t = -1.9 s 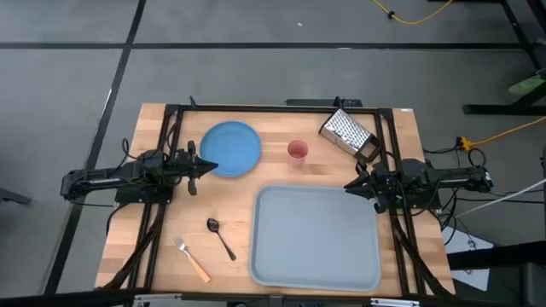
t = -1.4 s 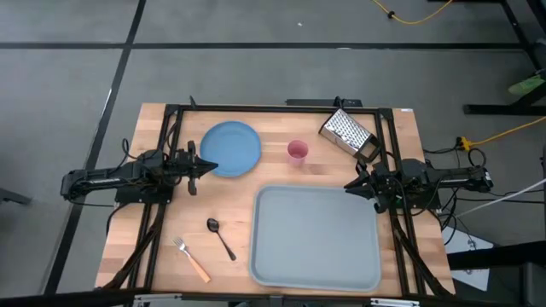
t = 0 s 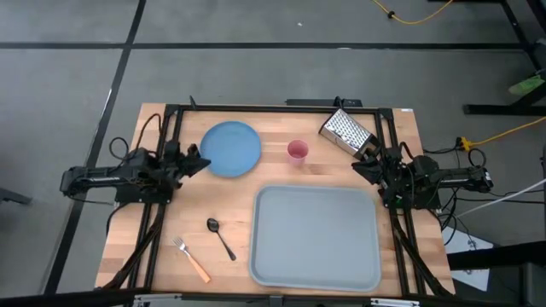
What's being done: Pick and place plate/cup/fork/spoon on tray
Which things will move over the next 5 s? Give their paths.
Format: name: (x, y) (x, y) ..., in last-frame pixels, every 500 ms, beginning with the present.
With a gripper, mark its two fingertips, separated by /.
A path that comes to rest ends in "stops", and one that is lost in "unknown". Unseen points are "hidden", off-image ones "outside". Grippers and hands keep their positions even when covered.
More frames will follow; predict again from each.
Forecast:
black spoon: (221, 238) (221, 238) (221, 238) hidden hidden (225, 234) (221, 228) (211, 219) (201, 210) (196, 206) (194, 209)
robot's left gripper: (211, 162)/(211, 162) (214, 216)/(214, 216) (225, 261)/(225, 261) (225, 266)/(225, 266) (222, 247)/(222, 247) (235, 225)/(235, 225) (218, 222)/(218, 222) (205, 212)/(205, 212) (208, 201)/(208, 201) stops
robot's right gripper: (354, 167)/(352, 164) (354, 166)/(352, 164) (345, 175)/(344, 173) (343, 180)/(342, 178) (343, 180)/(342, 179) (342, 181)/(341, 179) stops

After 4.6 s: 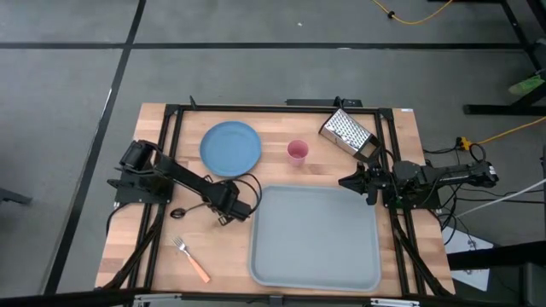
black spoon: (196, 206) (194, 210) (202, 227) (210, 234) hidden (224, 207) stops
fork with orange handle: (193, 260) (193, 260) (193, 260) (193, 260) (193, 260) (193, 260) hidden hidden (196, 258) (202, 254) (203, 252)
robot's left gripper: (214, 199)/(214, 199) (211, 202)/(211, 202) (225, 222)/(225, 222) (228, 246)/(228, 246) (233, 239)/(233, 239) (245, 235)/(245, 235) (210, 278)/(210, 278) (178, 261)/(178, 261) (181, 252)/(181, 252) (201, 237)/(201, 237) (194, 259)/(194, 259)

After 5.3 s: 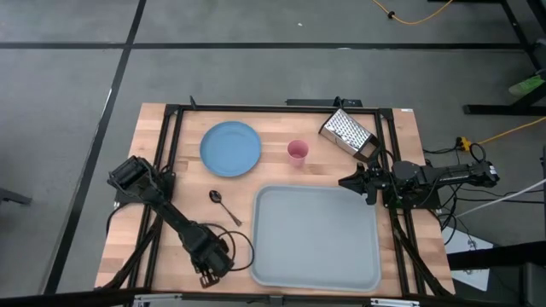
robot's left gripper: (202, 270)/(202, 270) (218, 262)/(218, 262) (225, 254)/(225, 254) (219, 238)/(219, 238) (217, 217)/(217, 217) (221, 201)/(221, 201) (225, 193)/(225, 193) (226, 193)/(226, 193) (226, 193)/(226, 193) (226, 192)/(226, 192) (240, 196)/(240, 196)
robot's right gripper: (339, 184)/(338, 182) (339, 183)/(338, 182) (339, 184)/(338, 182) (339, 184)/(338, 182) (340, 187)/(339, 184) (370, 172)/(369, 167) (325, 159)/(326, 155) (307, 160)/(308, 157) (305, 157)/(307, 149) (293, 152)/(295, 145) (291, 157)/(292, 150)

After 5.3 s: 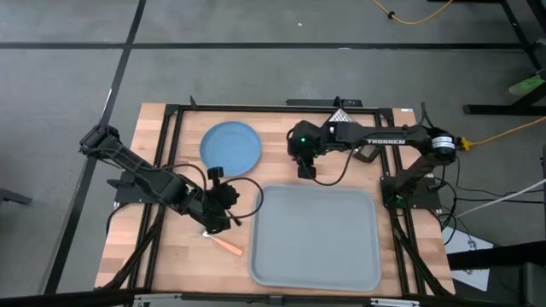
pink cup: (297, 153) hidden (310, 154) (343, 178) (363, 198) (360, 204) stops
robot's right gripper: (293, 161)/(293, 153) (296, 159)/(296, 152) (301, 154)/(301, 153) (332, 189)/(332, 189) (359, 210)/(359, 210) (353, 216)/(354, 215) (353, 216)/(354, 215) (349, 215)/(352, 213) (350, 219)/(355, 214) (350, 216)/(355, 212) (322, 200)/(326, 195)

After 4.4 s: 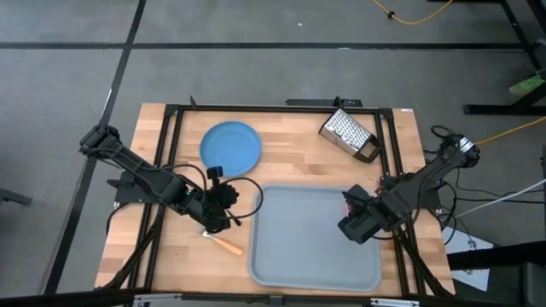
robot's left gripper: (240, 194)/(240, 194) (240, 194)/(240, 194) (243, 185)/(243, 185) (240, 168)/(240, 168) (238, 175)/(238, 175) (227, 167)/(228, 170) (228, 169)/(228, 172) (225, 175)/(225, 178) stops
robot's right gripper: (353, 216)/(359, 211) (326, 207)/(330, 202) (316, 176)/(322, 171) (316, 174)/(321, 169) (316, 174)/(321, 169) (316, 169)/(320, 164) (315, 143)/(319, 137) (347, 151)/(351, 145) (362, 152)/(367, 148) (369, 151)/(373, 146) (369, 151)/(373, 146)

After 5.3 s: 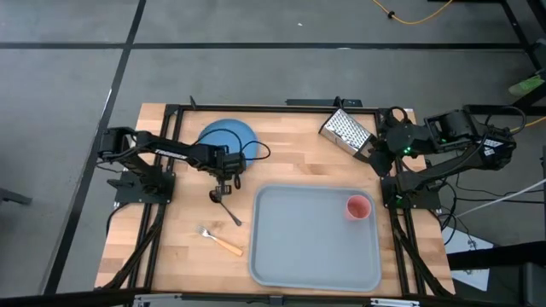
blue plate: (228, 146) (261, 183) (294, 221) (297, 225) (299, 229) (301, 232) (301, 232) (304, 232) (309, 233) stops
robot's left gripper: (230, 175)/(230, 176) (262, 194)/(262, 194) (279, 249)/(279, 249) (285, 260)/(284, 262) (289, 262)/(288, 264) (255, 229)/(254, 231) (261, 221)/(260, 224) (265, 233)/(265, 235) (269, 233)/(268, 236) stops

